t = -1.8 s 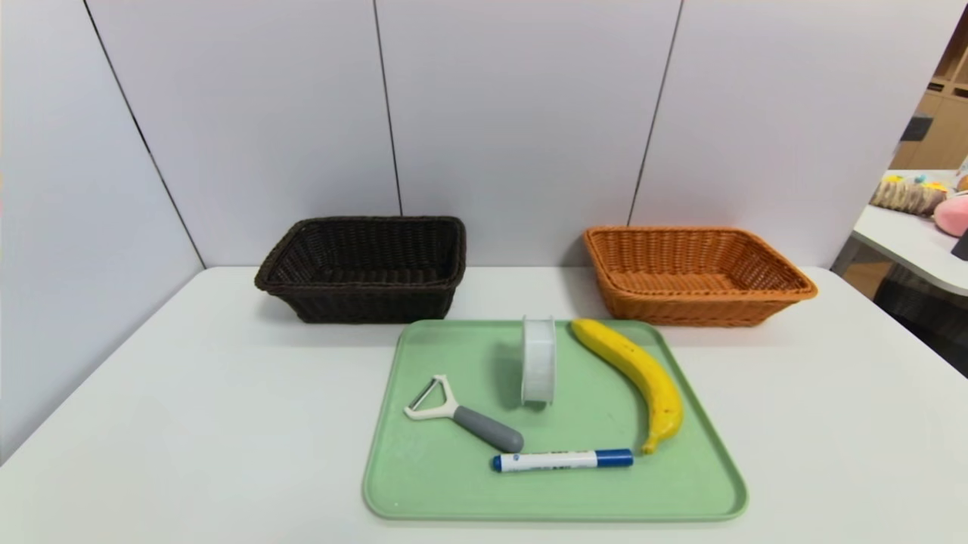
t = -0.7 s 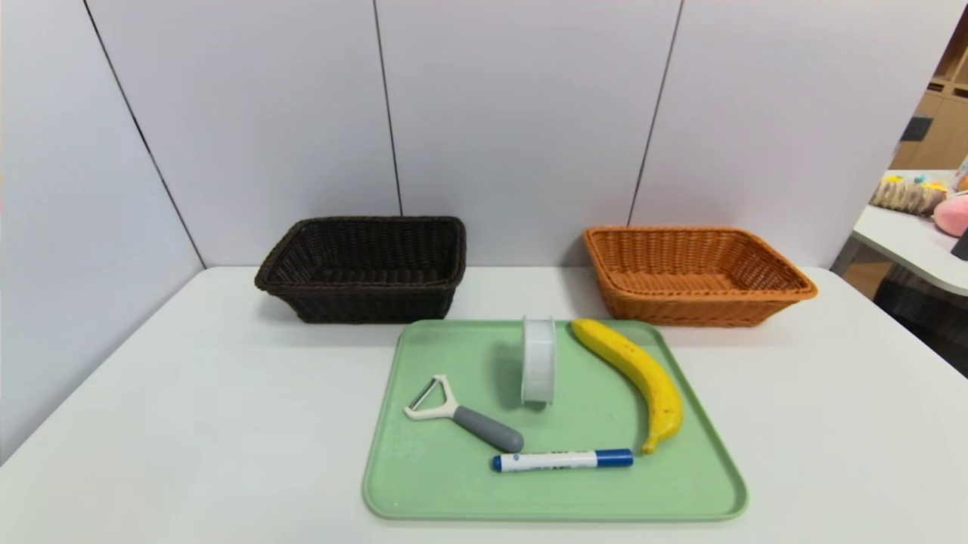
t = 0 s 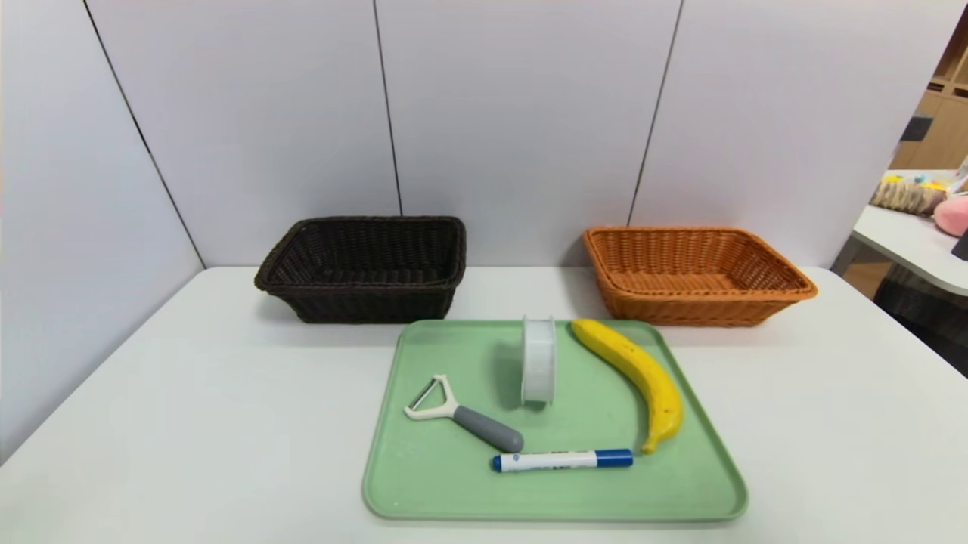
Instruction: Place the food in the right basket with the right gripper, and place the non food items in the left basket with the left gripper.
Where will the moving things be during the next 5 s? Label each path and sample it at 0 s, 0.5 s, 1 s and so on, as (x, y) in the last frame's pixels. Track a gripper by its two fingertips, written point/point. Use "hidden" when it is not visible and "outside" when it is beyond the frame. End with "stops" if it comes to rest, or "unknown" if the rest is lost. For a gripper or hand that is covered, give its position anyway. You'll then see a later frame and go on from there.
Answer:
yellow banana: (638, 378) (638, 378) (638, 378) (638, 378) (638, 378) (638, 378) (638, 378) (638, 378) (640, 381) (636, 340) (632, 298)
blue and white marker: (563, 461) (563, 461) (563, 461) (563, 461) (563, 461) (563, 461) (563, 461) (563, 461) (563, 461) (550, 461) (538, 462)
robot's left gripper: outside outside/(75, 145) (73, 265)/(164, 281) (95, 330)/(190, 348) (128, 344)/(223, 366) (135, 360)/(229, 384) (143, 346)/(236, 368) (141, 347)/(235, 368) (141, 346)/(234, 366) stops
robot's right gripper: outside (870, 105)/(954, 102) (716, 246)/(800, 245) (695, 339)/(777, 329) (670, 360)/(748, 347) (627, 368)/(697, 356) (612, 385)/(681, 374) (598, 380)/(666, 375) (611, 386)/(654, 382) (625, 385)/(643, 383) (626, 365)/(644, 362)

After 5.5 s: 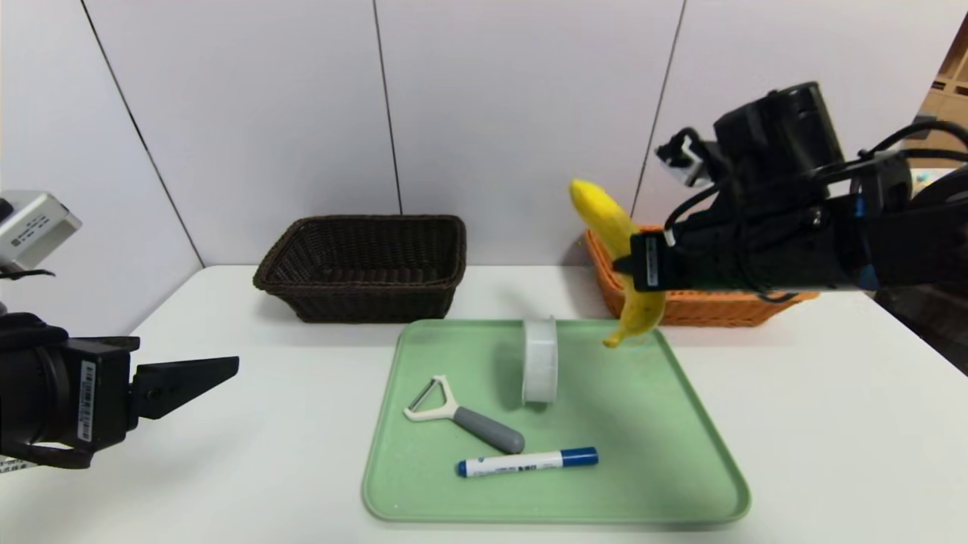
yellow banana: (628, 260) (708, 184) (726, 207) (720, 220) (710, 235) (692, 248) (675, 269) (675, 286) stops
robot's left gripper: (139, 345)/(233, 360) (136, 352)/(231, 367) (133, 351)/(228, 366) (133, 352)/(227, 367) (132, 352)/(227, 367) (133, 353)/(228, 368) (134, 352)/(228, 368) (138, 318)/(233, 335) (138, 286)/(234, 306) (138, 280)/(234, 301) (139, 289)/(235, 308)
robot's right gripper: (631, 254)/(650, 253) (717, 197)/(734, 207) (721, 217)/(732, 232) (723, 219)/(732, 235) (709, 232)/(718, 247) (703, 226)/(720, 255) (695, 226)/(727, 270) (672, 185)/(720, 231) (649, 188)/(726, 225) (660, 203)/(753, 216) (553, 251)/(639, 272)

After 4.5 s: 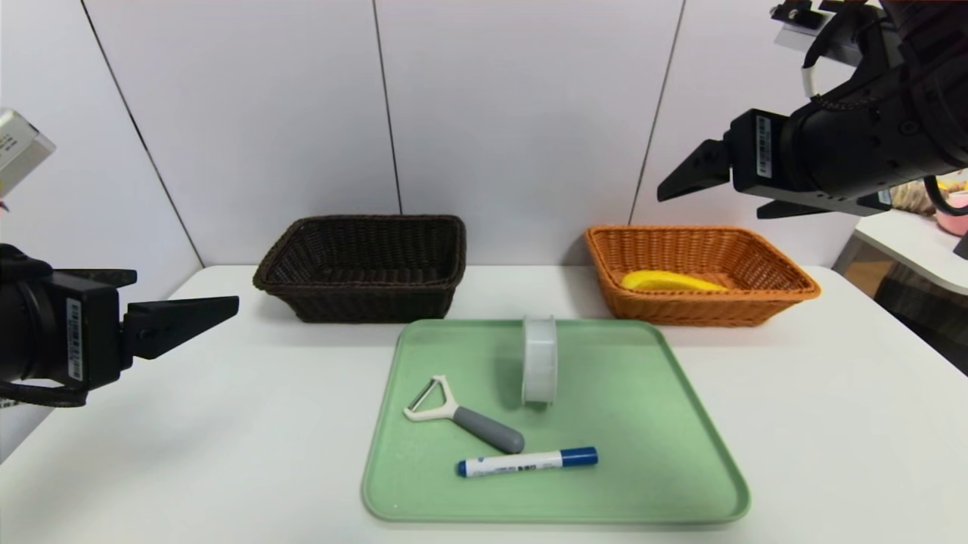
white plastic spool: (538, 360) (538, 360) (538, 360) (538, 360) (538, 360) (538, 360) (538, 360) (540, 359) (547, 352) (552, 303) (514, 192)
robot's left gripper: (137, 279)/(233, 301) (139, 288)/(235, 307) (138, 308)/(233, 327) (136, 312)/(232, 331) (137, 309)/(233, 329) (137, 309)/(233, 328) (138, 308)/(234, 327) (136, 308)/(232, 327) (133, 309)/(230, 326) (133, 312)/(229, 329) (122, 317)/(222, 334)
robot's right gripper: (665, 200)/(758, 214) (558, 246)/(646, 266) (511, 294)/(591, 316) (491, 330)/(569, 345) (494, 345)/(570, 356) (494, 351)/(570, 361) (495, 358)/(570, 366) (519, 364)/(548, 367) (530, 363)/(554, 364) (528, 305)/(554, 309) (492, 178)/(513, 192)

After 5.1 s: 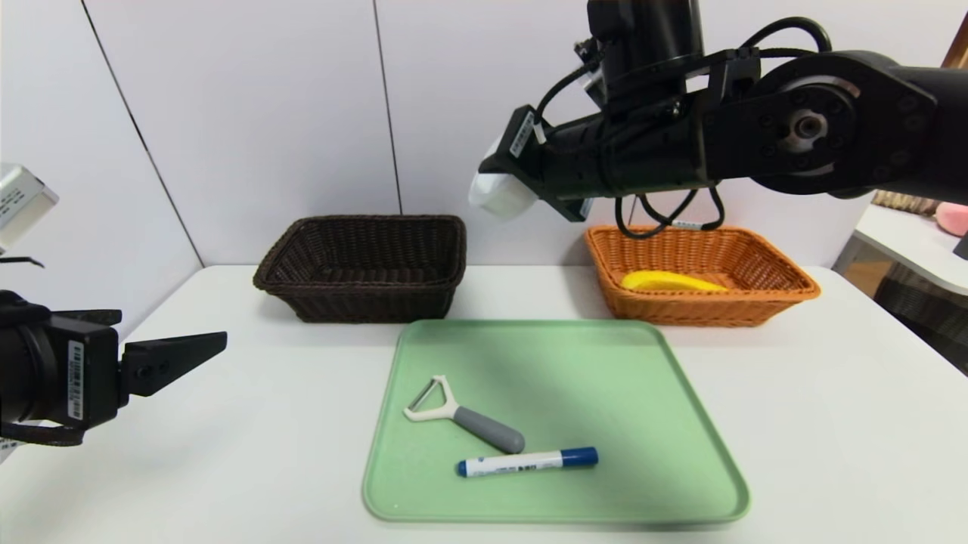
white plastic spool: (508, 177) (477, 180) (449, 187) (439, 217) (420, 243) (392, 266) (380, 277) (380, 277) (380, 277) hidden hidden
robot's left gripper: (120, 319)/(221, 336) (116, 323)/(219, 336) (112, 331)/(217, 343) (109, 343)/(215, 356) (104, 348)/(210, 361) (103, 344)/(209, 357) (96, 293)/(204, 305) (143, 285)/(245, 309) (220, 298)/(323, 322) (352, 335)/(461, 323) (409, 407)/(517, 382)
robot's right gripper: (487, 165)/(508, 181) (452, 163)/(469, 179) (428, 179)/(442, 193) (420, 214)/(433, 226) (414, 228)/(435, 245) (407, 215)/(440, 242) (418, 172)/(474, 195) (526, 172)/(603, 163) (660, 235)/(748, 223) (755, 306)/(854, 304) (847, 344)/(959, 345)

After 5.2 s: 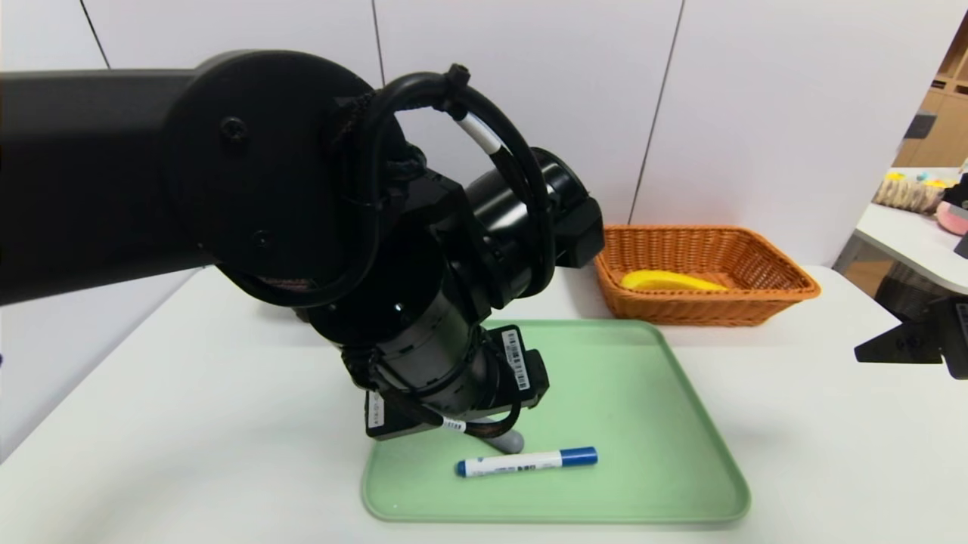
robot's left gripper: (419, 423)/(526, 398) (426, 432)/(530, 407) (425, 441)/(528, 417) (435, 458)/(532, 427) (436, 445)/(521, 405) (426, 443)/(502, 405) (425, 446)/(500, 409) stops
robot's right gripper: (867, 357)/outside (845, 311)/(943, 310) (822, 291)/(912, 290) (836, 292)/(929, 292) (868, 289)/(961, 288) (872, 290)/(964, 289) stops

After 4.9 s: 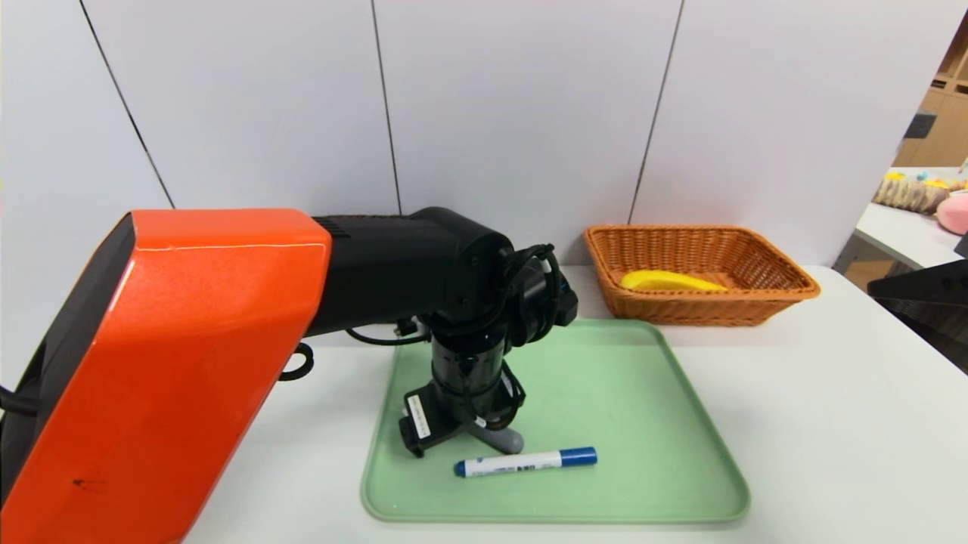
peeler with gray handle: (463, 416) (463, 416) (463, 424) (464, 430) (467, 424) (491, 417) (506, 354) (476, 304) (430, 262) (387, 225) (382, 244)
blue and white marker: (526, 462) (526, 464) (529, 480) (533, 496) stops
robot's left gripper: (426, 449)/(501, 416) (426, 451)/(502, 419) (448, 446)/(488, 428) (464, 437)/(475, 433) (464, 429)/(476, 425) (488, 424)/(501, 420) (509, 361)/(523, 361) (479, 271)/(491, 271) (402, 214)/(413, 213) (380, 225)/(389, 224) (366, 234)/(395, 230)
robot's right gripper: (875, 293)/(966, 291) (876, 295)/(966, 293) (881, 295)/outside (889, 295)/outside (886, 307)/outside (885, 322)/outside (893, 329)/outside (895, 337)/outside stops

